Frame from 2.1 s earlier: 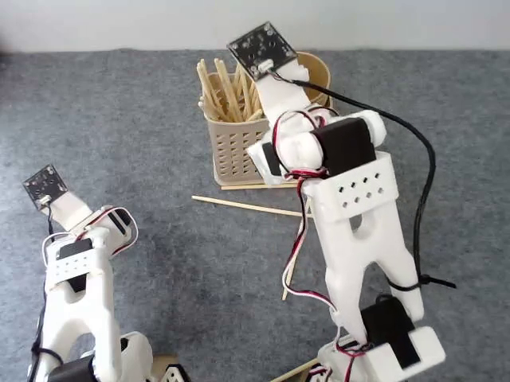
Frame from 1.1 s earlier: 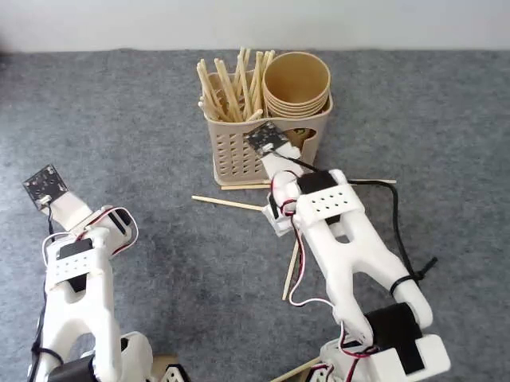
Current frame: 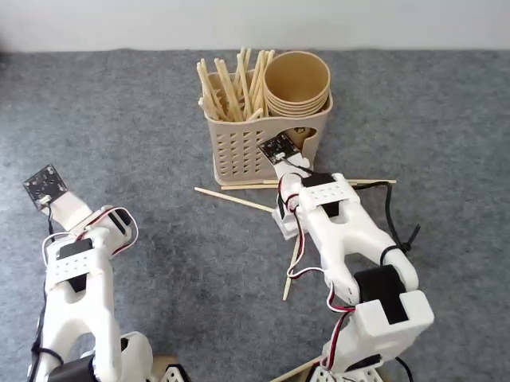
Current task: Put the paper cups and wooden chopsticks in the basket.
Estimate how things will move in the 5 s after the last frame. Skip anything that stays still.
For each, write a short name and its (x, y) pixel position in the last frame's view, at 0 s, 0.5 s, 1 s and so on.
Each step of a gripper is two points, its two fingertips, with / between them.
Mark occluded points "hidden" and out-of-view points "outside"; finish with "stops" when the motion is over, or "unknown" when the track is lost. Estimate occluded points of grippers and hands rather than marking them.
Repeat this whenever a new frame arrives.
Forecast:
wooden chopstick: (261, 207) (261, 213) (241, 227) (221, 180) (223, 86) (227, 33) (238, 44) (251, 60) (252, 99) (248, 103) (242, 103)
wooden chopstick: (298, 243) (303, 265) (288, 267) hidden hidden hidden hidden hidden (245, 109) (248, 112) (254, 111)
wooden chopstick: (288, 185) (287, 198) (268, 232) (264, 239) stops
right gripper: (297, 231)/(313, 222) (293, 241)/(300, 237) (268, 251)/(274, 246) (251, 210)/(259, 204) (231, 107)/(244, 101) (220, 29)/(232, 25) (233, 45)/(243, 42) (247, 74)/(259, 72) (237, 84)/(275, 78) (232, 92)/(268, 84) (207, 90)/(238, 79)

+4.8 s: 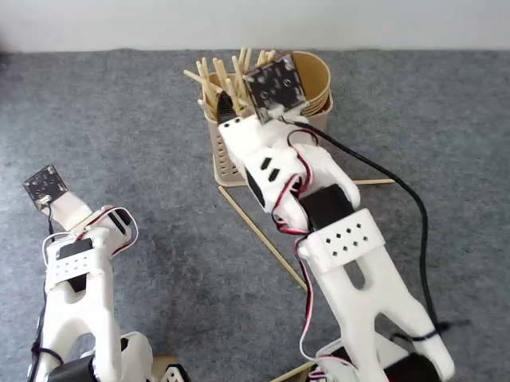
wooden chopstick: (243, 103) (241, 103) (237, 103) hidden hidden hidden hidden hidden (231, 106) stops
wooden chopstick: (252, 110) (258, 112) (260, 111) hidden hidden hidden hidden hidden (235, 111) stops
right gripper: (223, 91)/(257, 81) (182, 90)/(210, 75) (177, 78)/(201, 64) (190, 50)/(201, 44) (192, 48)/(202, 44) (193, 52)/(202, 48) (193, 51)/(203, 47) (197, 28)/(207, 25) (200, 5)/(211, 4) (199, 0)/(211, 0) (214, 0)/(226, 0)

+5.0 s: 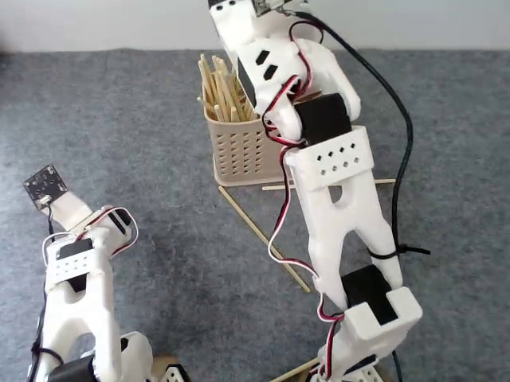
wooden chopstick: (264, 239) (264, 239) (264, 239) (264, 239) (264, 239) (264, 239) (264, 239) (258, 240) (228, 229) (198, 135) (199, 68)
right gripper: (214, 0)/(226, 0) (219, 0)/(245, 0) (225, 2)/(263, 1) (253, 87)/(288, 81) (269, 177)/(295, 166) (265, 233)/(286, 221) (261, 244)/(278, 234) (255, 245)/(266, 239) (230, 236)/(237, 231) (194, 136)/(204, 132) (188, 56)/(199, 52)

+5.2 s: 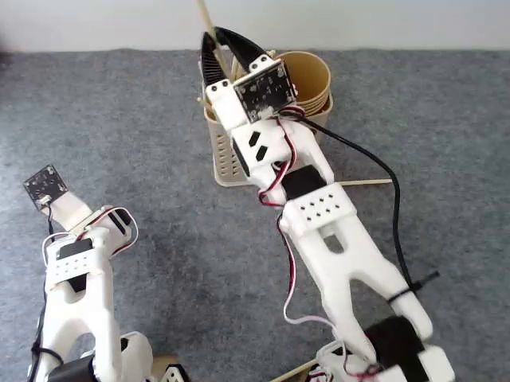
wooden chopstick: (221, 56) (227, 108) stops
wooden chopstick: (329, 185) (329, 185) (329, 185) (329, 185) (329, 185) (329, 185) (331, 189) (342, 192) (351, 149) (334, 121) (304, 124)
right gripper: (206, 33)/(217, 29) (240, 65)/(266, 61) (325, 101)/(351, 97) (373, 170)/(394, 175) (374, 174)/(386, 191) (377, 172)/(386, 191) (378, 176)/(385, 191) (384, 170)/(389, 176) (384, 111)/(390, 115) (351, 64)/(364, 68) (310, 46)/(335, 48)

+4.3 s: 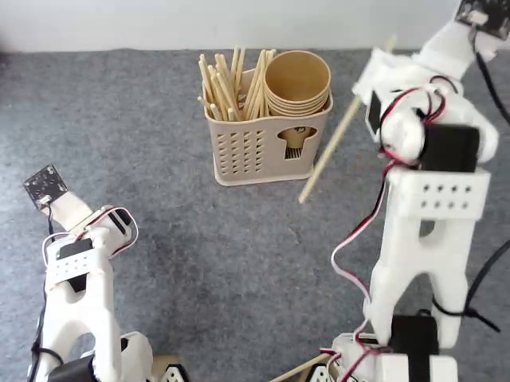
wooden chopstick: (347, 119) (318, 122) (288, 125) (264, 127) stops
left gripper: (114, 250)/(120, 245) (114, 250)/(120, 245) (114, 250)/(120, 245) (114, 250)/(120, 245) (115, 250)/(121, 245) (137, 254)/(144, 251) (185, 275)/(193, 277) (232, 317)/(239, 323) (254, 350)/(260, 357) (257, 356)/(264, 366) (257, 356)/(266, 370)
right gripper: (370, 73)/(378, 77) (329, 54)/(349, 58) (288, 36)/(320, 38) (262, 51)/(300, 51) (324, 147)/(351, 147) (387, 212)/(406, 220) (417, 275)/(430, 288) (424, 308)/(434, 323) (425, 316)/(434, 331) stops

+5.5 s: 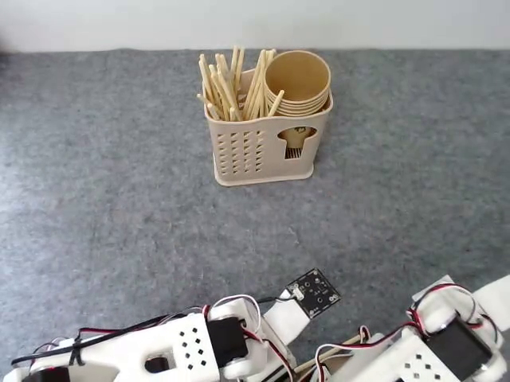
wooden chopstick: (293, 372) (291, 366) (289, 361) (286, 344) (263, 284) (248, 196) (245, 96) (238, 61) (232, 60) (222, 57) (236, 99)
left gripper: (257, 356)/(270, 374) (276, 355)/(286, 369) (293, 354)/(299, 362) (291, 336)/(295, 342) (262, 279)/(268, 284) (239, 206)/(247, 209) (239, 90)/(251, 91) (232, 51)/(244, 50) (224, 47)/(235, 45) (219, 58)/(235, 58) (218, 73)/(261, 72)

